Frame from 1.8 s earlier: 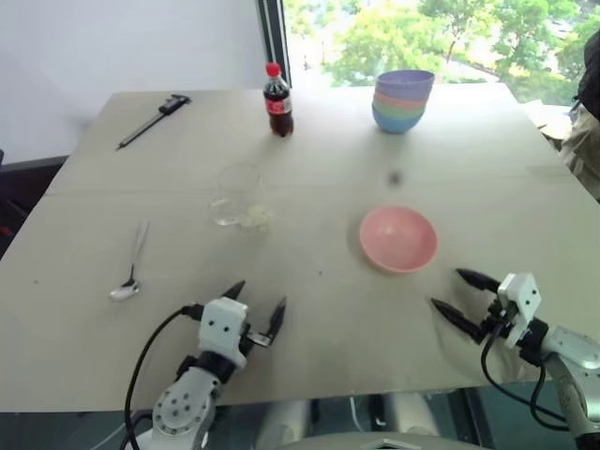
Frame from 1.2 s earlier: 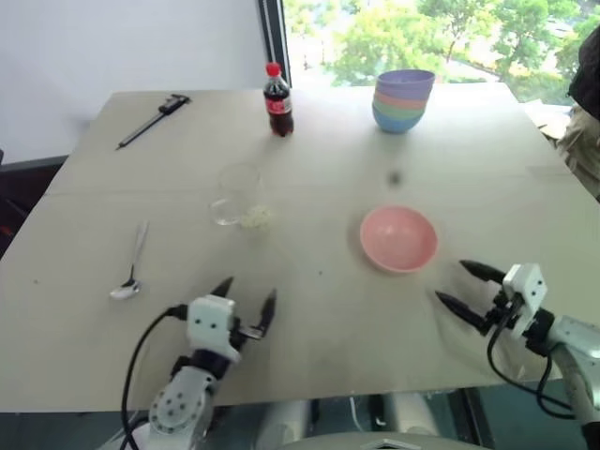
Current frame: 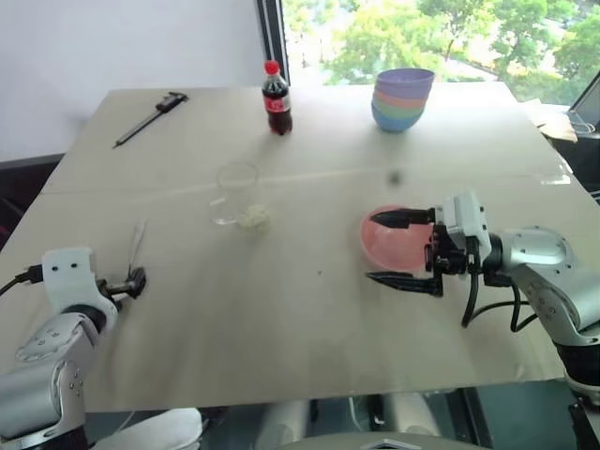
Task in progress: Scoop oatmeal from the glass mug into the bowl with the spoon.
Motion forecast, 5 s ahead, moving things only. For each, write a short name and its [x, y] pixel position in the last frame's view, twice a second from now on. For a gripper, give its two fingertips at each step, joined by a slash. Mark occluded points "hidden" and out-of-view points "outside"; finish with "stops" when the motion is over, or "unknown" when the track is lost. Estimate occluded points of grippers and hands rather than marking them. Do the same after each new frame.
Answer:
metal spoon: [129, 263] [136, 272] [144, 283] [153, 293] [245, 284] [299, 259] [305, 266] [306, 268] [307, 268] [319, 246] [333, 217]
glass mug: [244, 198] [242, 198] [240, 198] [238, 198] [236, 198] [233, 198] stops
left gripper: [101, 281]/[141, 273] [118, 289]/[147, 284] [135, 297]/[152, 294] [152, 305]/[157, 304] [239, 291]/[245, 292] [290, 266]/[295, 269] [297, 273]/[302, 275] [297, 278]/[301, 280] [280, 263]/[305, 283] [247, 242]/[279, 262] [211, 221]/[245, 236]
right gripper: [365, 274]/[369, 217] [363, 272]/[369, 216] [362, 269]/[368, 215] [360, 266]/[367, 214] [332, 271]/[344, 235] [298, 252]/[321, 235] [291, 238]/[316, 226] [303, 233]/[314, 228] [313, 229]/[318, 227] [331, 204]/[336, 203] [352, 175]/[357, 173]

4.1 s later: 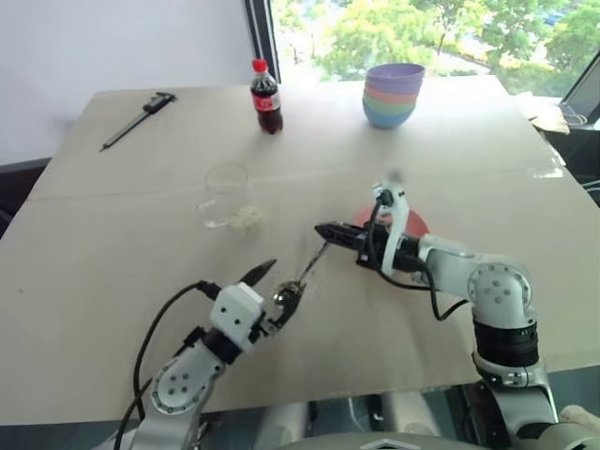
metal spoon: [307, 268] [322, 240] [336, 212] [341, 190] [320, 165] [299, 141] [301, 169] [309, 196] [328, 175] [345, 164] [348, 160]
glass mug: [233, 198] [232, 198] [231, 198] [232, 198] [244, 198] [256, 199] [279, 198] [300, 199] [310, 198] [317, 196] [317, 196]
spoonful of oatmeal: [247, 218] [245, 219] [244, 219] [245, 219] [254, 217] [263, 216] [284, 218] [304, 220] [310, 206] [318, 190] [318, 182]
left gripper: [277, 260]/[306, 283] [240, 238]/[272, 257] [204, 216]/[238, 231] [187, 200]/[220, 210] [206, 189]/[226, 196] [226, 179]/[232, 183] [254, 178]/[259, 182] [277, 179]/[283, 183] [287, 176]/[292, 180] [294, 172]/[300, 175] [294, 172]/[299, 176]
right gripper: [314, 228]/[320, 226] [335, 198]/[341, 197] [357, 169]/[361, 168] [365, 144]/[370, 142] [346, 111]/[351, 109] [326, 77]/[331, 76] [308, 118]/[313, 116] [298, 160]/[303, 157] [336, 130]/[341, 128] [368, 113]/[373, 112] [381, 116]/[384, 114]

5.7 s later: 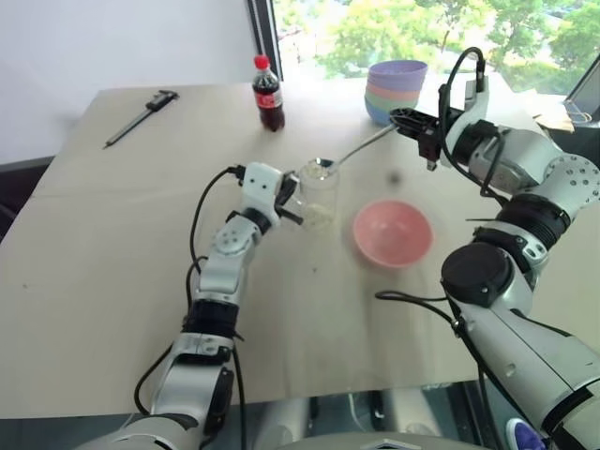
metal spoon: [348, 156] [369, 154] [404, 172] [425, 202] [427, 212] [420, 204] [382, 143] [355, 157] [339, 177] [326, 193] [326, 193]
spoonful of oatmeal: [316, 171] [336, 166] [367, 184] [392, 215] [398, 238] [397, 248] stops
left gripper: [292, 173]/[297, 177] [292, 173]/[297, 177] [292, 175]/[298, 178] [293, 175]/[298, 179] [293, 176]/[299, 180] [293, 177]/[299, 181] [293, 179]/[299, 183] [291, 184]/[302, 190] [286, 188]/[304, 197] [281, 193]/[305, 204] [258, 234]/[290, 249]
right gripper: [389, 115]/[393, 112] [412, 117]/[416, 114] [447, 143]/[450, 140] [464, 170]/[467, 167] [448, 170]/[452, 167] [417, 165]/[422, 160] [412, 82]/[417, 80] [392, 88]/[399, 85] [379, 100]/[390, 96] [370, 107]/[383, 103] [411, 180]/[433, 171]

